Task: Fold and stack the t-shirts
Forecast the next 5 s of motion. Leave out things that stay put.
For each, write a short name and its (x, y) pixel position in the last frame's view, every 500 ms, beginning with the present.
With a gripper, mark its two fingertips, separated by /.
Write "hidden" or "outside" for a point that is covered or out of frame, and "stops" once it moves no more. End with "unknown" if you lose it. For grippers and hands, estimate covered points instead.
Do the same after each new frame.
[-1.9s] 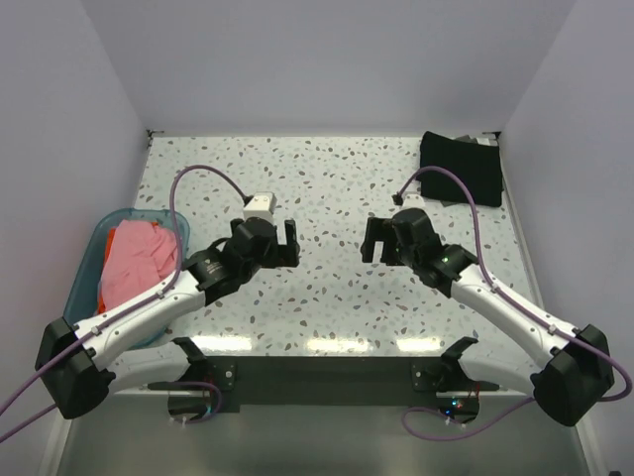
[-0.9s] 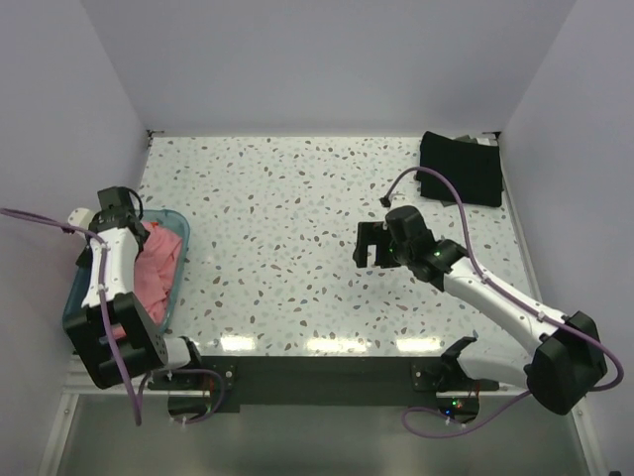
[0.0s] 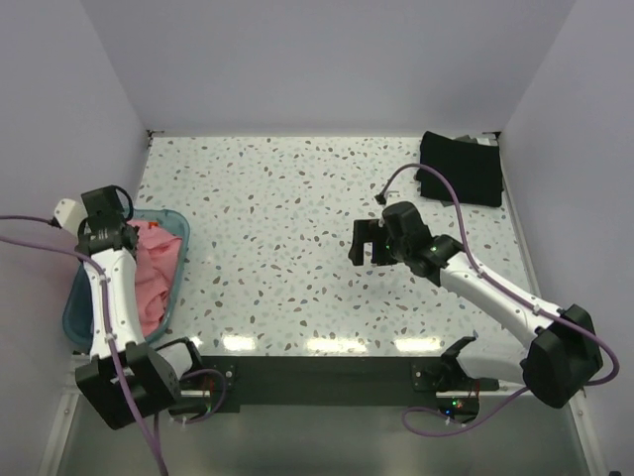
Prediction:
pink t-shirt: (142, 277) (231, 253) (321, 230) (349, 234) (351, 239) (352, 239) (352, 238) (343, 234) (331, 231) stops
robot's left gripper: (123, 245)/(123, 245) (178, 130)/(178, 130) (320, 130)/(320, 130) (342, 220)/(364, 225) (288, 221)/(304, 219) (296, 220)/(308, 218) (302, 218)/(302, 218) (229, 196)/(229, 196) (226, 191)/(226, 191) (228, 200)/(251, 187) (255, 273)/(274, 265)
robot's right gripper: (350, 255)/(381, 252) (345, 241)/(376, 238) (360, 229)/(394, 228) (383, 232)/(419, 235) (347, 257)/(378, 254) (339, 252)/(364, 248) (355, 251)/(357, 251) (415, 211)/(415, 211) (428, 217)/(429, 217) (412, 217)/(430, 225) (393, 250)/(412, 255)

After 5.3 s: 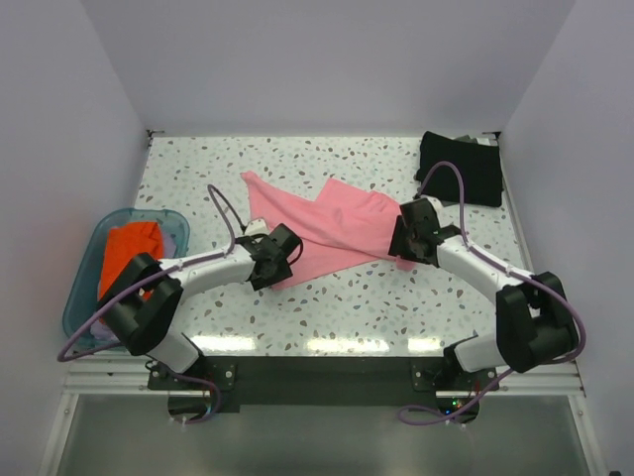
pink t-shirt: (327, 230) (328, 231) (329, 230) (332, 224) (331, 205) (324, 188) (318, 188) (319, 101) (320, 141) (321, 192) (322, 216)
robot's left gripper: (264, 282)/(282, 275) (277, 275)/(277, 275) (264, 264)/(264, 264) (247, 249)/(247, 249) (212, 200)/(212, 200) (164, 139)/(164, 139) (207, 98)/(207, 98) (197, 31)/(197, 31) (213, 166)/(213, 166) (219, 257)/(219, 257) (215, 253)/(215, 253)
robot's right gripper: (394, 251)/(413, 255) (395, 253)/(414, 257) (392, 261)/(406, 263) (410, 249)/(410, 249) (436, 190)/(436, 190) (488, 149)/(488, 149) (443, 88)/(443, 88) (433, 43)/(433, 43) (426, 170)/(426, 170) (411, 265)/(426, 272) (416, 260)/(430, 267)

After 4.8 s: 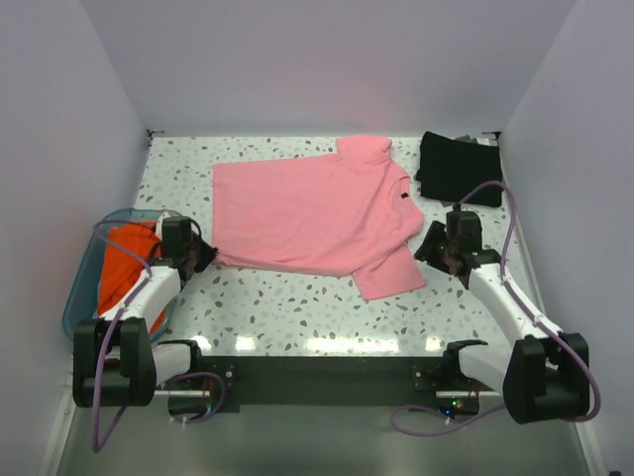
pink t-shirt: (322, 216) (322, 216) (322, 218) (325, 220) (327, 224) (328, 226) (328, 229) (328, 229) (328, 229) (327, 222) (325, 212)
robot's left gripper: (215, 252)/(215, 252) (215, 254)/(215, 254) (216, 263)/(216, 263) (215, 269)/(215, 269) (213, 278)/(215, 276) (210, 285)/(219, 276) (207, 297)/(215, 287) (209, 299)/(214, 293) (211, 292)/(211, 292) (216, 265)/(216, 265) (220, 242)/(220, 242)
robot's right gripper: (417, 253)/(431, 260) (414, 275)/(427, 282) (423, 277)/(423, 277) (436, 287)/(436, 287) (451, 280)/(451, 280) (447, 276)/(447, 276) (443, 271)/(443, 271) (440, 271)/(440, 271) (439, 269)/(439, 269) (430, 231)/(430, 231) (419, 199)/(419, 199)

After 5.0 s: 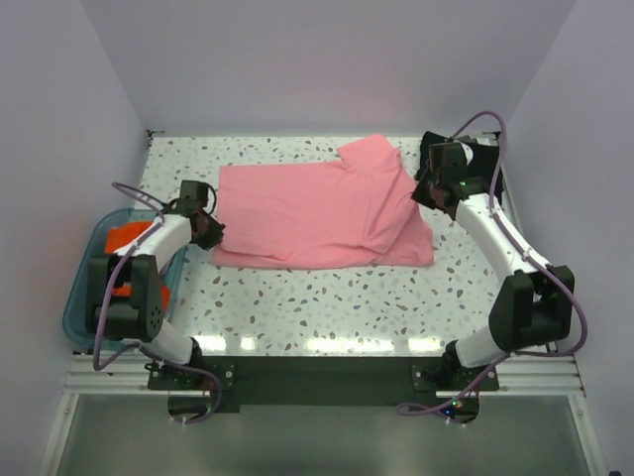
robot's left gripper: (219, 240)/(219, 240) (216, 234)/(216, 234) (214, 233)/(214, 233) (211, 232)/(211, 232) (213, 228)/(213, 228) (214, 222)/(223, 211) (213, 220)/(225, 206) (232, 233)/(242, 224) (229, 249)/(239, 240) stops
robot's right gripper: (418, 197)/(418, 197) (419, 187)/(419, 187) (423, 184)/(423, 184) (428, 188)/(428, 188) (429, 186)/(429, 186) (423, 181)/(425, 182) (414, 176)/(424, 183) (387, 209)/(396, 214) (383, 218)/(391, 222) (382, 207)/(382, 207) (368, 195)/(372, 197)

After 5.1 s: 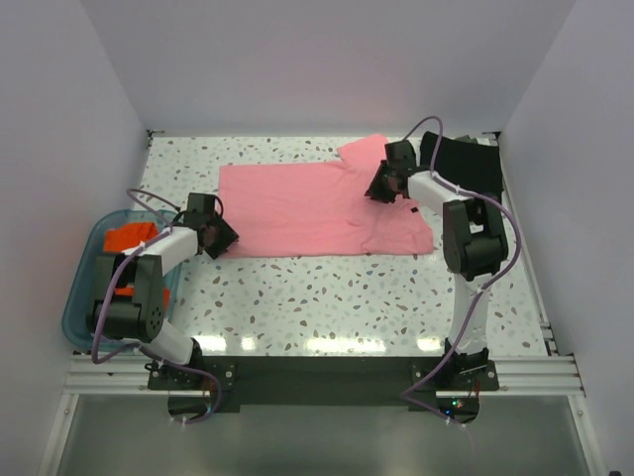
pink t-shirt: (323, 205) (323, 205) (323, 205) (323, 205) (325, 209) (324, 229) (323, 243) stops
robot's left gripper: (226, 249)/(236, 240) (210, 255)/(225, 239) (214, 261)/(224, 249) (215, 251)/(218, 247) (212, 255)/(212, 255) (202, 278)/(202, 278) (187, 255)/(209, 233) (214, 195)/(223, 189) (213, 204)/(221, 198) stops
robot's right gripper: (367, 194)/(371, 197) (393, 194)/(402, 199) (424, 247)/(433, 253) (421, 247)/(431, 254) (437, 248)/(437, 248) (446, 267)/(447, 268) (435, 240)/(457, 255) (402, 154)/(419, 160) (389, 163)/(406, 164) (383, 169)/(400, 169) (376, 167)/(394, 165)

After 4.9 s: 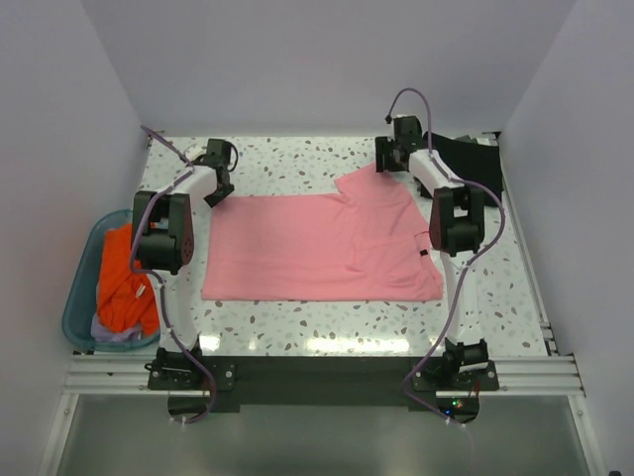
pink t-shirt: (323, 243) (323, 243) (323, 243) (323, 243) (323, 243) (322, 237) (320, 227) (320, 233) (319, 242) stops
robot's left gripper: (213, 202)/(222, 196) (214, 197)/(223, 191) (215, 192)/(225, 186) (214, 200)/(224, 194) (218, 197)/(219, 197) (219, 186)/(219, 186) (217, 176)/(217, 176) (210, 192)/(210, 192) (207, 210)/(207, 210) (205, 216)/(205, 216) (205, 246)/(217, 232)
robot's right gripper: (378, 168)/(396, 167) (374, 167)/(383, 165) (379, 167)/(380, 167) (379, 166)/(380, 166) (379, 167)/(379, 167) (384, 152)/(384, 152) (389, 145)/(389, 145) (400, 165)/(400, 165) (407, 203)/(407, 203) (412, 217)/(412, 217) (405, 245)/(418, 250)

